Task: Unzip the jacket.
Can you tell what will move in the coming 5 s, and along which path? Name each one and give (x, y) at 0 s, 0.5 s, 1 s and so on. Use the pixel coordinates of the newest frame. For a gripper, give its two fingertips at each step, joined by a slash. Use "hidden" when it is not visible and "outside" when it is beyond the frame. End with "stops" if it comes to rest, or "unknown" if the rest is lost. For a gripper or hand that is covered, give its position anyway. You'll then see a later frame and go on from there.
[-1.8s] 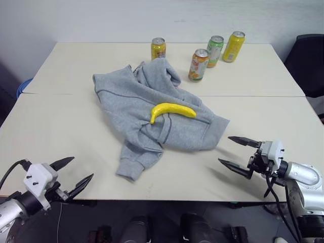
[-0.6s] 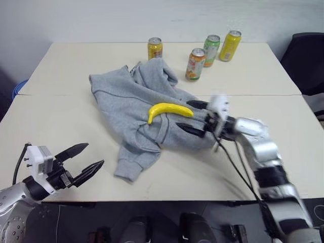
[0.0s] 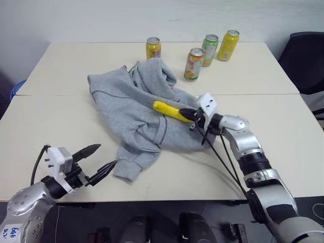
yellow banana: (174, 112) (169, 113) (165, 113) (232, 90) (255, 95) (259, 101) (261, 105) (261, 106) (260, 106) (264, 108) (266, 108)
gray zip jacket: (150, 115) (150, 115) (150, 115) (150, 115) (150, 115) (153, 114) (155, 113) (159, 122) (168, 141) (176, 146) (179, 153)
left gripper: (101, 145)/(117, 160) (104, 139)/(120, 156) (106, 136)/(122, 153) (105, 133)/(123, 150) (108, 125)/(126, 143) (115, 120)/(127, 134) (121, 117)/(128, 125) (128, 137)/(130, 142) (131, 186)/(131, 190) (117, 172)/(123, 178) (108, 135)/(114, 154)
right gripper: (180, 109)/(179, 112) (178, 108)/(172, 118) (173, 111)/(168, 119) (239, 96)/(236, 100) (265, 99)/(260, 104) (239, 112)/(234, 118) (204, 125)/(200, 133) (197, 140)/(193, 148) (223, 160)/(220, 166) (233, 169)/(231, 179) (229, 144)/(226, 164)

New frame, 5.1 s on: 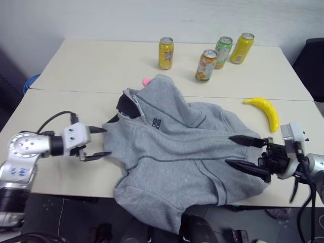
yellow banana: (266, 108) (261, 106) (253, 103) (255, 104) (256, 104) (255, 104) (255, 104) (259, 105) stops
gray zip jacket: (180, 155) (178, 154) (165, 162) (163, 163) (163, 162) (162, 162) (162, 162) (164, 161) stops
pink plush zipper charm: (153, 86) (148, 86) (118, 106) (115, 110) (116, 109) (114, 109) stops
left gripper: (107, 131)/(112, 153) (117, 147)/(119, 158) (102, 197)/(103, 203) (69, 158)/(71, 163) (92, 112)/(94, 115) (102, 90)/(103, 92) (81, 67)/(83, 69) (96, 86)/(98, 89) (116, 99)/(118, 102) (119, 99)/(121, 101) (114, 97)/(116, 99)
right gripper: (228, 138)/(225, 160) (224, 142)/(218, 164) (213, 139)/(208, 163) (208, 135)/(204, 159) (212, 116)/(201, 140) (215, 108)/(200, 132) (216, 111)/(200, 134) (216, 111)/(201, 135) (208, 107)/(194, 134) stops

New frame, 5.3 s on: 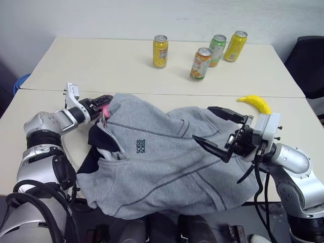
yellow banana: (261, 106) (261, 106) (262, 106) (261, 106) (259, 105) (257, 104) (259, 104) (257, 104) (253, 103) (250, 102) (248, 101)
gray zip jacket: (166, 160) (166, 161) (167, 161) (167, 161) (165, 161) (164, 161) (165, 161) (164, 162) (162, 163) (161, 164) (160, 164)
pink plush zipper charm: (112, 107) (129, 124) (152, 146) (160, 154) (153, 152) (155, 147) (177, 130) (224, 120) (262, 93) (300, 67) (318, 58)
left gripper: (111, 95)/(113, 98) (130, 113)/(133, 119) (157, 133)/(160, 144) (163, 139)/(162, 160) (145, 137)/(142, 165) (135, 138)/(136, 165) (132, 143)/(134, 167) (132, 147)/(135, 170) (130, 148)/(133, 170) (127, 149)/(131, 171) (122, 149)/(126, 171)
right gripper: (208, 108)/(192, 135) (212, 114)/(198, 141) (217, 123)/(205, 147) (197, 133)/(191, 155) (167, 144)/(164, 160) (166, 141)/(162, 149) (188, 126)/(187, 129) (234, 115)/(233, 118) outside outside outside

